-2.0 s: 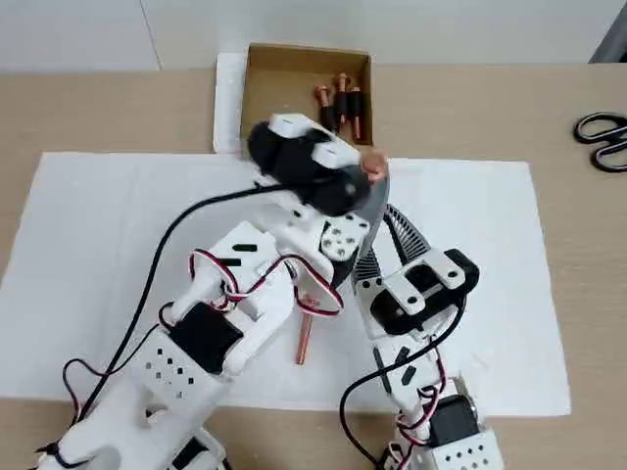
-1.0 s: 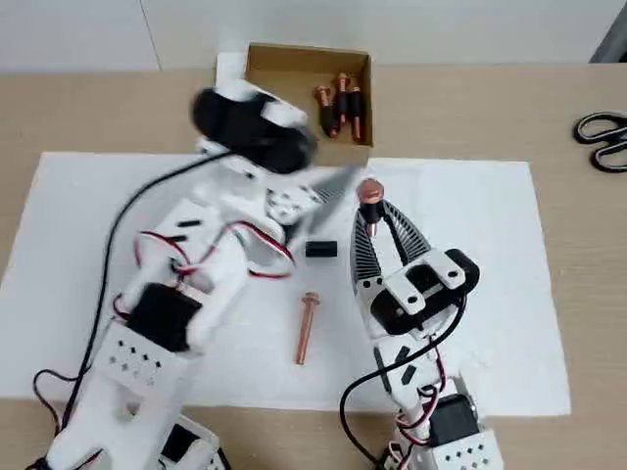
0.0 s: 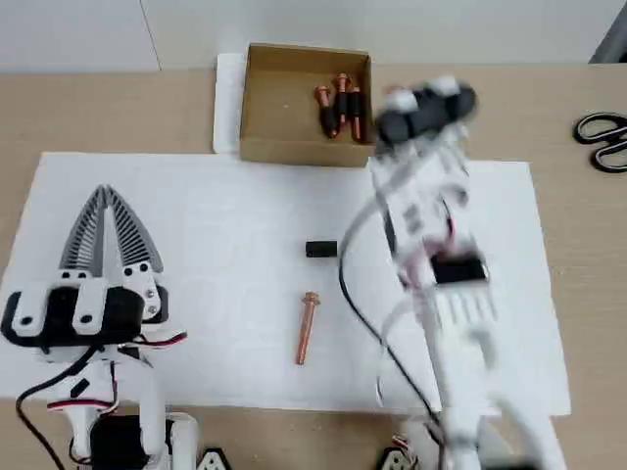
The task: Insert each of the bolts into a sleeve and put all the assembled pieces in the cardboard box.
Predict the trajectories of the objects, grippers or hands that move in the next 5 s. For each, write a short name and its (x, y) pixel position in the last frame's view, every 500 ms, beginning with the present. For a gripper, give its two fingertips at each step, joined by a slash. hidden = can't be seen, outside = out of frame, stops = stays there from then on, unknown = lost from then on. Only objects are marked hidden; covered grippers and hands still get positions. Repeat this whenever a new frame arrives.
copper bolt: (395, 110) hidden hidden hidden (305, 118) stops
left gripper: (100, 186)/(108, 186) (94, 187)/(102, 187) (108, 190)/(115, 190) (111, 193)/(118, 193) (84, 211)/(92, 211) (88, 214)/(95, 214) (78, 212)/(85, 212) (63, 212)/(70, 211) (40, 218)/(49, 217) (17, 224)/(28, 224) (31, 241)/(42, 241)
right gripper: (383, 118)/(405, 113) (303, 83)/(320, 77) (288, 103)/(306, 97) (292, 106)/(317, 99) (307, 113)/(333, 109) (298, 163)/(314, 145) (307, 195)/(318, 171) (316, 219)/(326, 193) (315, 230)/(324, 203) (313, 241)/(323, 213) (314, 251)/(325, 224)

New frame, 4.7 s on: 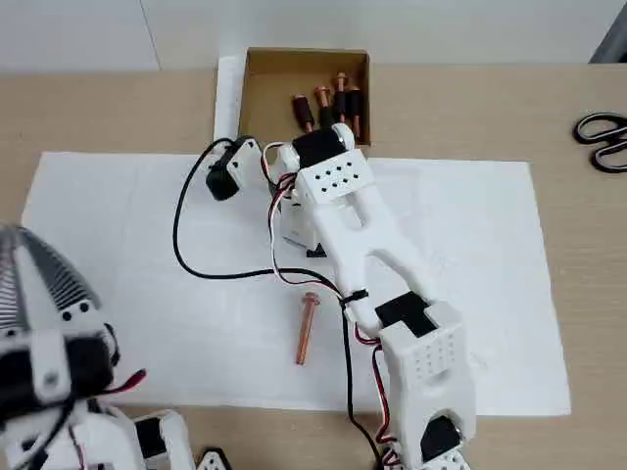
black sleeve: (321, 249) hidden hidden hidden hidden (313, 256) (313, 258) (313, 258) (313, 266) hidden hidden
left gripper: (8, 226)/(20, 226) (46, 251)/(56, 251) (77, 274)/(87, 274) (91, 282)/(101, 282) (93, 277)/(102, 277) (93, 277)/(102, 277) (93, 277)/(102, 277) (93, 277)/(102, 277) (93, 269)/(101, 269) (91, 264)/(99, 264) (91, 263)/(99, 263)
right gripper: (312, 245)/(322, 217) (316, 256)/(326, 228) (317, 263)/(328, 234) (316, 264)/(327, 237) (311, 264)/(323, 241) (304, 262)/(320, 242) (303, 259)/(320, 241) (304, 261)/(321, 242) (307, 272)/(324, 250) (308, 279)/(320, 260) (309, 281)/(319, 263)

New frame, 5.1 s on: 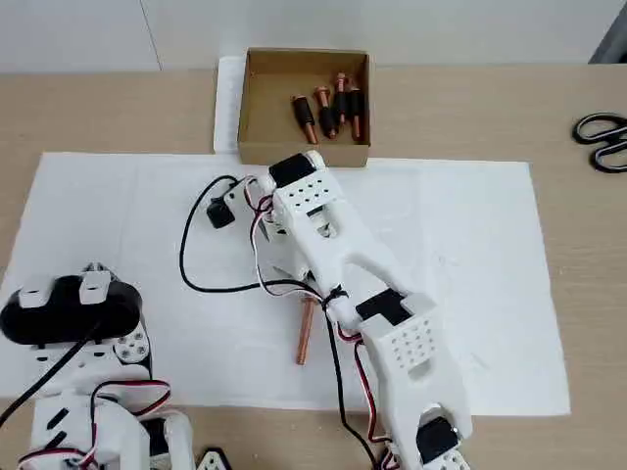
copper bolt: (306, 327) (306, 327) (306, 327) (306, 327) (306, 327) (306, 327) (306, 327) (307, 227) (308, 125) (335, 101) (344, 119)
black sleeve: hidden hidden (355, 242) (415, 252) (475, 262) (500, 265) (499, 266) (467, 246) (429, 225) (395, 216) (392, 208)
left gripper: (91, 263)/(99, 263) (168, 244)/(187, 246) (245, 225)/(274, 229) (281, 242)/(314, 246) (299, 274)/(334, 278) (301, 308)/(336, 312) (302, 313)/(340, 316) (301, 213)/(328, 214) (300, 109)/(319, 108) (325, 84)/(349, 84) (333, 112)/(357, 112)
right gripper: (310, 281)/(319, 263) (326, 267)/(340, 251) (343, 253)/(361, 238) (405, 258)/(426, 248) (464, 264)/(487, 258) (487, 265)/(511, 262) (486, 266)/(510, 263) (454, 247)/(478, 243) (417, 227)/(441, 221) (384, 218)/(406, 210) (380, 210)/(403, 202)

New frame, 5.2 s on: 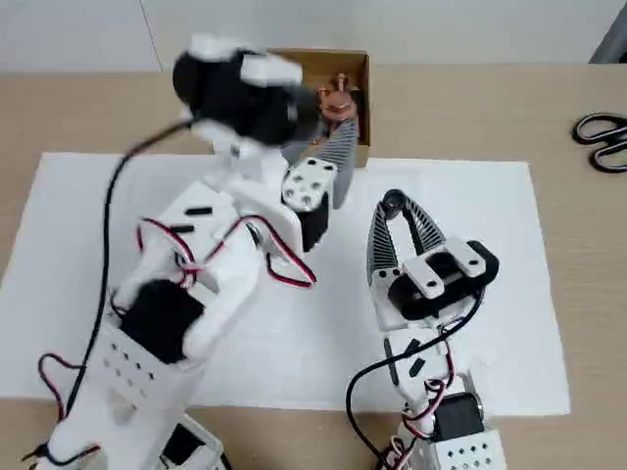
copper bolt: (339, 123) (356, 149) (365, 168) (370, 184) (374, 200) (378, 215) (393, 195) (361, 97) (312, 84) (292, 101) (272, 118)
black sleeve: (394, 204) (371, 208) (371, 211) (373, 213) (375, 215) (377, 217) (393, 198) (361, 99) (312, 86) (293, 107) (274, 127)
left gripper: (326, 120)/(351, 120) (342, 140)/(368, 150) (355, 157)/(377, 165) (352, 154)/(380, 168) (349, 151)/(382, 171) (347, 148)/(385, 174) (212, 115)/(228, 117) (147, 130)/(160, 129) (154, 128)/(166, 127) stops
right gripper: (381, 206)/(405, 198) (360, 209)/(381, 199) (361, 211)/(383, 201) (362, 212)/(385, 202) (364, 214)/(387, 203) (366, 215)/(389, 205) (380, 196)/(403, 189) (350, 102)/(371, 96) (303, 87)/(324, 81) (292, 101)/(316, 94) (281, 116)/(309, 108)

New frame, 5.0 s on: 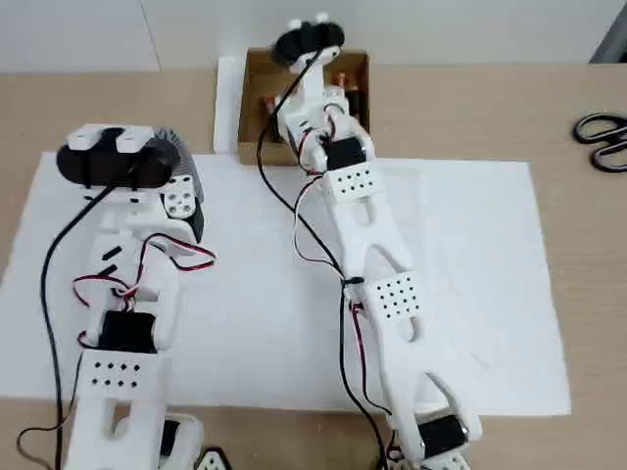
copper bolt: (272, 118) (258, 123) (253, 124) stops
black sleeve: (274, 127) (258, 129) (252, 130) stops
left gripper: (158, 130)/(169, 129) (154, 132)/(166, 131) (182, 175)/(193, 174) (193, 218)/(202, 218) (179, 241)/(189, 241) (176, 275)/(186, 275) (178, 297)/(188, 297) stops
right gripper: (281, 116)/(309, 108) (301, 109)/(330, 104) (333, 106)/(363, 102) (355, 155)/(381, 152) (387, 237)/(404, 234) (412, 290)/(423, 287) (416, 304)/(426, 302) stops

